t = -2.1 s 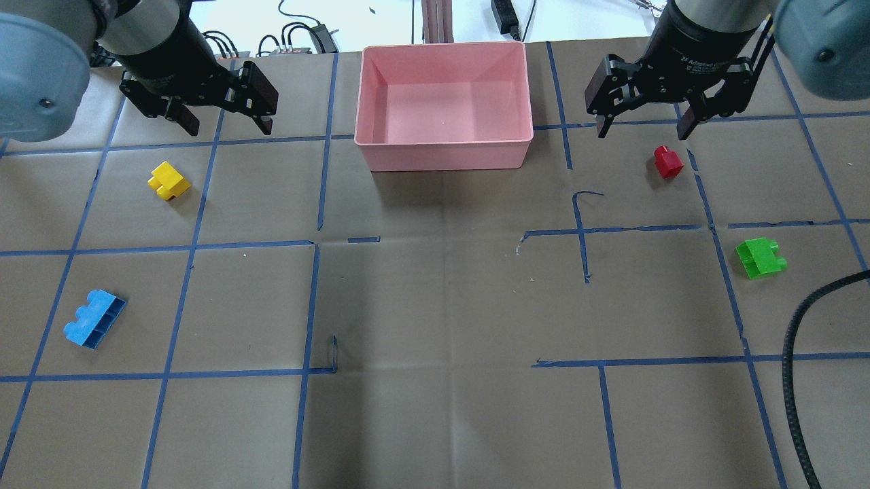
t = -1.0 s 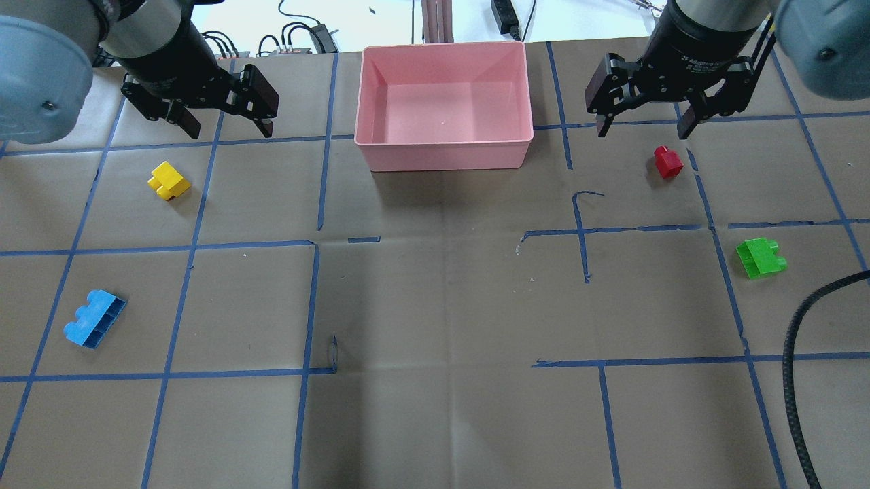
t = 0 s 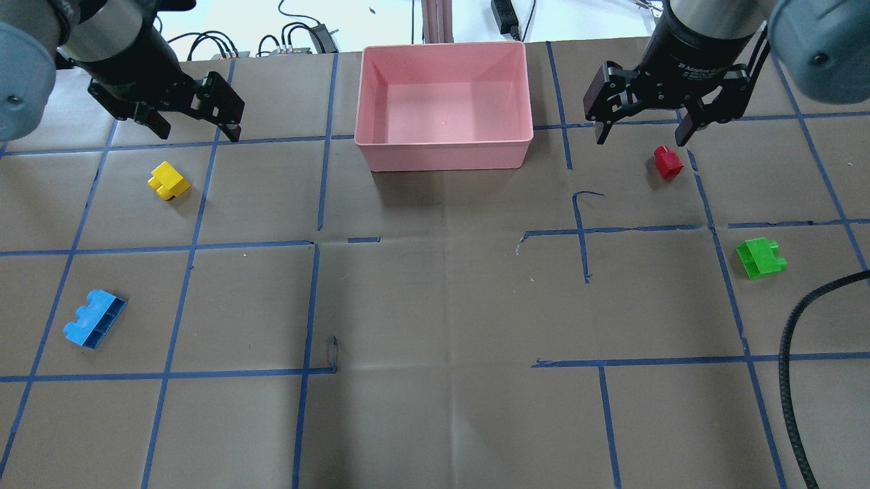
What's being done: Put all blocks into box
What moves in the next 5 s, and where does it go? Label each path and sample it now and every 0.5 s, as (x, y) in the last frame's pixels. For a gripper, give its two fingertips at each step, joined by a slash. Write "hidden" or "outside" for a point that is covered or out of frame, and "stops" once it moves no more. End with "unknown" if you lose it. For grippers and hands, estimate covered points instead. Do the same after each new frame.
robot's left gripper: (172, 134)/(236, 136) (62, 148)/(119, 159) outside outside (5, 264)/(44, 283) (64, 279)/(100, 296) (81, 291)/(114, 308) (83, 292)/(115, 312) (88, 296)/(118, 316) (90, 306)/(118, 324) (96, 310)/(118, 324)
robot's right gripper: (602, 138)/(675, 140) (601, 146)/(673, 148) (609, 149)/(680, 149) (709, 152)/(774, 145) (782, 174)/(841, 163) (768, 205)/(823, 195) (760, 237)/(812, 229) (761, 256)/(811, 251) (753, 260)/(802, 256) (745, 265)/(793, 261) (750, 264)/(785, 260)

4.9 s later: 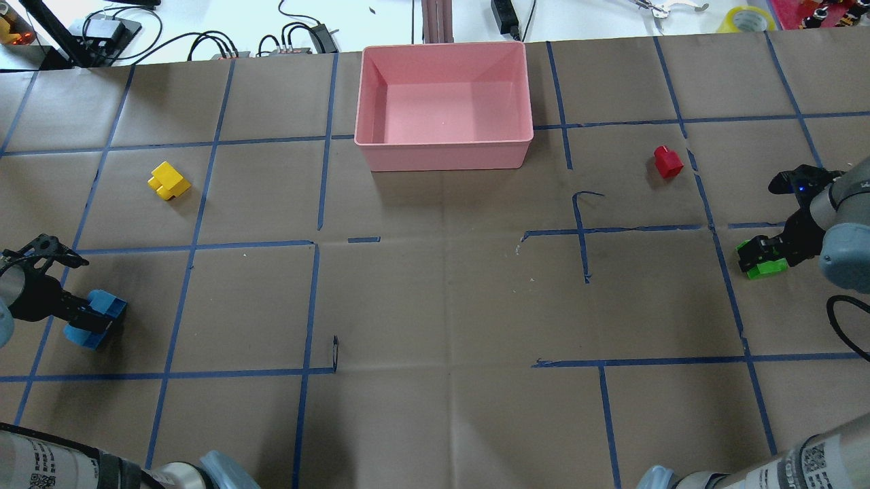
blue block: (94, 318) (91, 319) (81, 311) (66, 297) (105, 213) (162, 120) (218, 98) (263, 89) (318, 84) (373, 85) (412, 106)
green block: (761, 258) (768, 256) (781, 228) (797, 182) (703, 137) (577, 91) (492, 74) (461, 114) (454, 130) stops
robot's left gripper: (93, 309)/(119, 325) (92, 311)/(112, 324) (84, 309)/(105, 322) (68, 262)/(92, 278) (107, 168)/(133, 185) (167, 107)/(195, 121) (217, 88)/(247, 97) (255, 81)/(286, 86) (314, 79)/(346, 77) (380, 86)/(412, 81) (412, 91)/(444, 85)
robot's right gripper: (746, 264)/(791, 260) (755, 262)/(788, 258) (783, 231)/(819, 225) (765, 162)/(803, 155) (674, 109)/(711, 111) (539, 92)/(574, 99) (469, 75)/(501, 83) (452, 73)/(497, 83) (516, 60)/(566, 61) (615, 76)/(669, 73) (642, 115)/(692, 109)

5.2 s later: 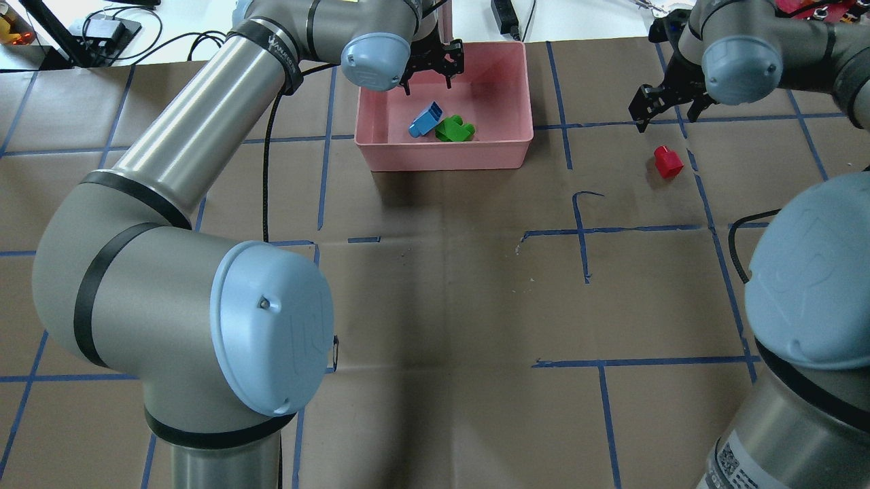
red block: (667, 162) (667, 162) (667, 162) (667, 162) (673, 142) (647, 105) (564, 85) (488, 76) (453, 85) (459, 96) (459, 96)
robot's left gripper: (408, 89)/(446, 83) (366, 55)/(415, 48) (242, 22)/(294, 21) (131, 50)/(179, 48) (88, 92)/(135, 78) (97, 123)/(136, 91) (121, 169)/(154, 134) (142, 190)/(171, 155) (150, 193)/(178, 159) (157, 199)/(184, 166) (164, 200)/(187, 172)
robot's right gripper: (644, 128)/(691, 119) (647, 150)/(690, 140) (645, 170)/(687, 160) (658, 172)/(675, 168) (669, 153)/(685, 149) (641, 114)/(659, 112) (520, 86)/(539, 88) (445, 90)/(463, 94) (440, 74)/(470, 79) (472, 78)/(524, 78) (528, 94)/(591, 94)

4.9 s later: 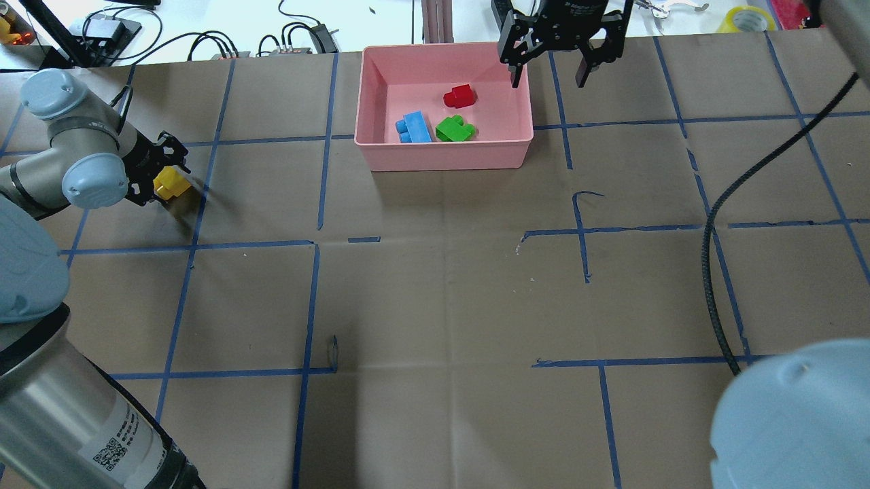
yellow block: (169, 181) (172, 177) (175, 173) (171, 165) (182, 152) (261, 114) (341, 76) (403, 63) (393, 87) stops
robot's left gripper: (162, 201)/(186, 170) (171, 195)/(185, 177) (175, 190)/(184, 179) (181, 185)/(184, 182) (169, 155)/(171, 152) (199, 78)/(202, 74) (322, 55)/(326, 52) (398, 71)/(402, 68) (377, 72)/(406, 60) (342, 61)/(393, 43) (269, 82)/(331, 69)
robot's right gripper: (516, 85)/(576, 85) (559, 136)/(629, 134) (580, 182)/(652, 178) (586, 208)/(659, 204) (588, 199)/(660, 197) (593, 191)/(666, 188) stops

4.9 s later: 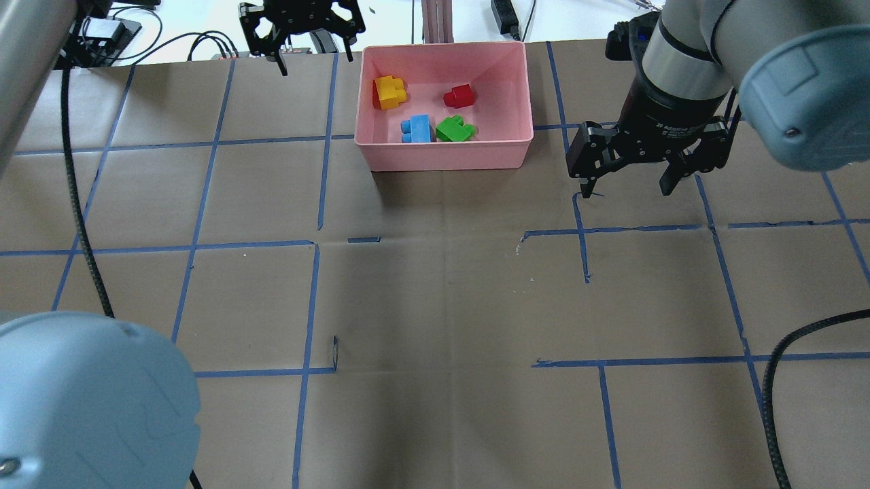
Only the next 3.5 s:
robot's left gripper: (293, 72)/(351, 59) (232, 128)/(301, 117) (211, 179)/(285, 168) (211, 182)/(286, 170) (216, 194)/(290, 187) (218, 182)/(291, 183) (229, 172)/(300, 172) (229, 172)/(300, 172)

